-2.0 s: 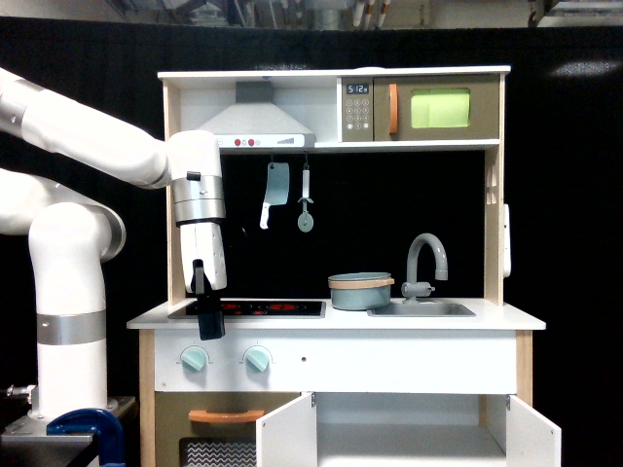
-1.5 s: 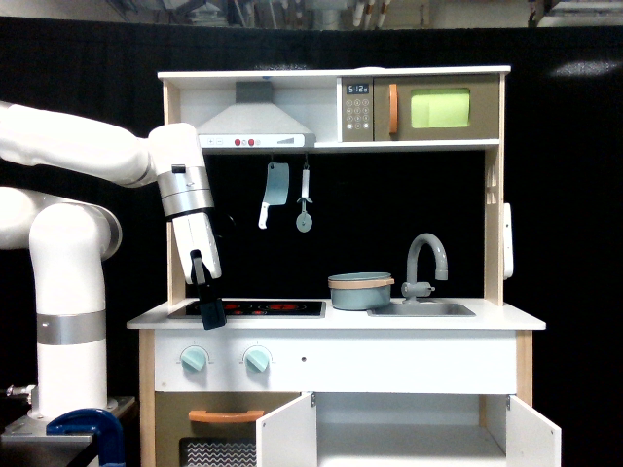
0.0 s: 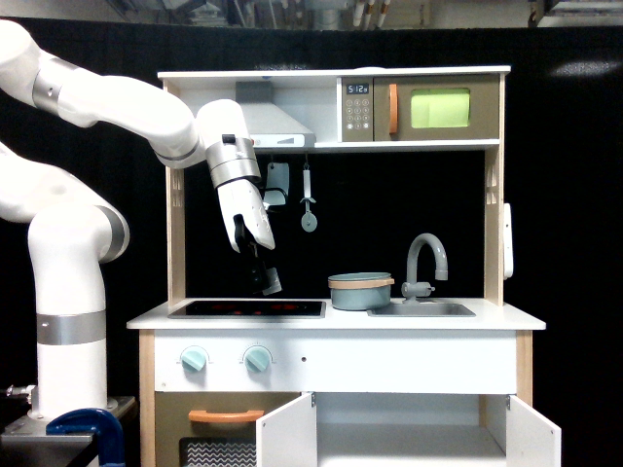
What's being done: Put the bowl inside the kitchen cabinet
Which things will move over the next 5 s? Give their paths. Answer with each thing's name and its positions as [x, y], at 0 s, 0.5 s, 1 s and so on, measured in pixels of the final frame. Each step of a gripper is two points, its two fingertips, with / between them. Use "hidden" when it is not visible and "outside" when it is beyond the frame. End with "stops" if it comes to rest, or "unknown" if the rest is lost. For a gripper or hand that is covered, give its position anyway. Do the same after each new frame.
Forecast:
gripper: [270, 287]/[258, 283] [287, 261]/[290, 267] [297, 252]/[311, 262] [312, 248]/[315, 261] [322, 243]/[313, 261] [328, 249]/[322, 274] [332, 246]/[324, 273] [336, 247]/[325, 276] [338, 251]/[329, 281] [342, 252]/[332, 283] [344, 252]/[334, 283]

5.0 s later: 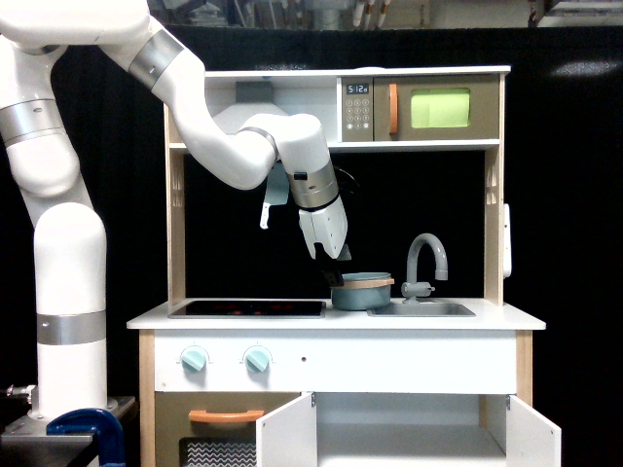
teal pot with tan handles: [360, 291] [360, 291] [360, 291] [360, 291] [361, 290] [361, 279] [359, 272] [364, 272] [363, 286] [351, 329] [344, 369]
gripper: [344, 252]/[334, 283] [348, 255]/[339, 286] [352, 262]/[343, 293] [355, 266]/[346, 297] [353, 282]/[351, 290] [352, 285]/[352, 285] [349, 280]/[349, 280] [352, 282]/[352, 282] [348, 299]/[348, 299] [338, 339]/[338, 339] [328, 388]/[328, 388]

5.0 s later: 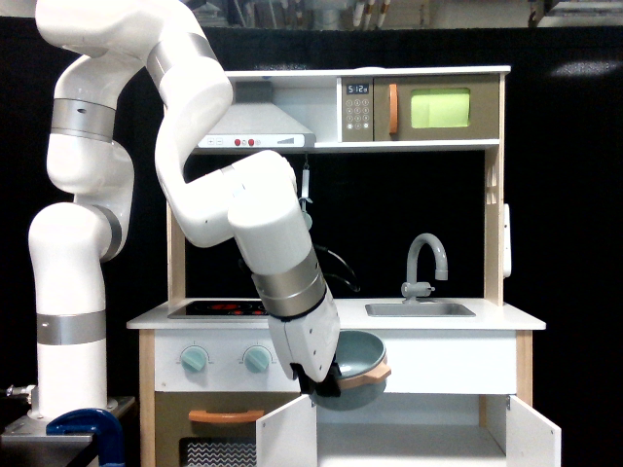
teal pot with tan handles: [344, 369] [340, 422] [362, 445] [385, 447] [392, 442] [399, 437] [399, 434] [402, 440] [404, 447] stops
gripper: [328, 388]/[328, 388] [329, 437]/[329, 437] [352, 462]/[352, 462] [374, 465]/[374, 465] [388, 463]/[388, 463] [390, 455]/[390, 455] [392, 431]/[386, 465] [391, 422]/outside [389, 423]/outside stops

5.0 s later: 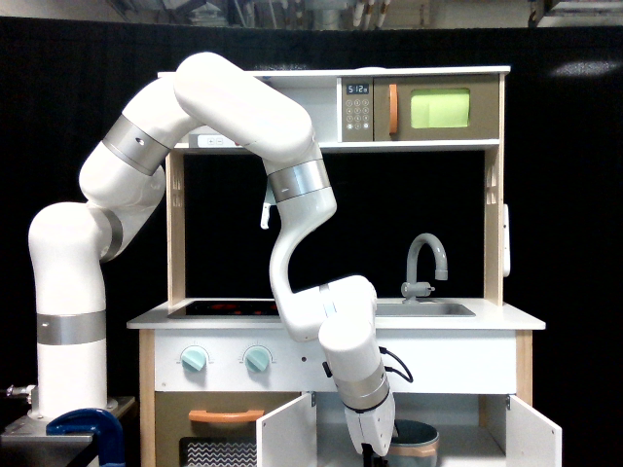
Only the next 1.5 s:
gripper: [388, 426]/outside [387, 420]/outside [385, 404]/[377, 451] [366, 378]/[356, 426]

